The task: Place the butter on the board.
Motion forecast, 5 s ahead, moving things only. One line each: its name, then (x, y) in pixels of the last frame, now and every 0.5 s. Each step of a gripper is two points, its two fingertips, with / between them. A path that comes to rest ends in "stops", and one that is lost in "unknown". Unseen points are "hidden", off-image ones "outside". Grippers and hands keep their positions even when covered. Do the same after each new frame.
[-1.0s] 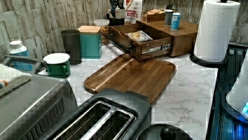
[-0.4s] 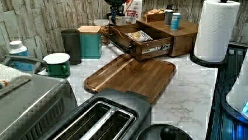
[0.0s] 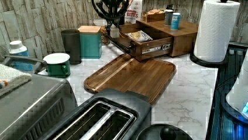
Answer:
stick of butter: (115, 31) (122, 45) (129, 59) (136, 74) (135, 80) (134, 81) (132, 83) stops
black robot gripper: (119, 32)/(109, 34) (123, 45)/(119, 48) (128, 58)/(130, 61) (133, 71)/(140, 74) (130, 80)/(141, 82) (126, 85)/(141, 86) (117, 83)/(141, 80) (119, 85)/(143, 82) (119, 85)/(143, 81) stops

